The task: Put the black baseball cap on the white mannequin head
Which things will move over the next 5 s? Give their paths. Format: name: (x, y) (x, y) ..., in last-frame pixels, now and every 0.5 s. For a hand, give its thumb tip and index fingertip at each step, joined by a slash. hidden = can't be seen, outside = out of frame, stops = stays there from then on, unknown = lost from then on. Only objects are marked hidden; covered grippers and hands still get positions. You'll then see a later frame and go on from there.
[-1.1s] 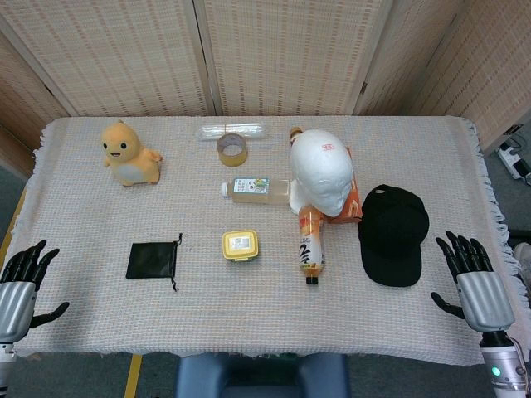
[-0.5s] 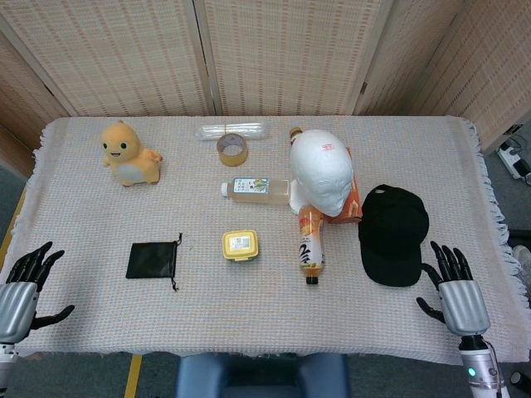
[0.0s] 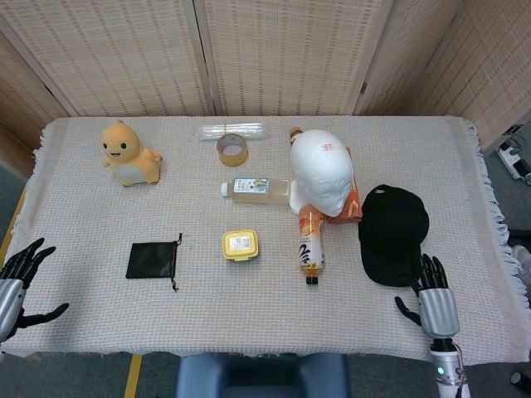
black baseball cap: (393, 234) (393, 234) (393, 233) (393, 230) (400, 221) (407, 210) (409, 195) (398, 166) (369, 148) (331, 160) (327, 170)
left robot hand: (67, 305)/(55, 248) (64, 305)/(51, 248) (62, 303)/(48, 247) (58, 299)/(41, 244) (55, 297)/(37, 243) (55, 298)/(36, 243) (56, 298)/(37, 243) (56, 297)/(36, 242) (53, 295)/(31, 239) (50, 294)/(26, 238) (48, 294)/(24, 238)
right robot hand: (397, 298)/(411, 278) (392, 290)/(403, 271) (389, 288)/(398, 271) (390, 278)/(396, 265) (408, 265)/(415, 252) (423, 248)/(430, 237) (422, 225)/(429, 216) (411, 187)/(419, 184) (374, 168)/(382, 166) (314, 182)/(319, 171) (319, 197)/(320, 184)

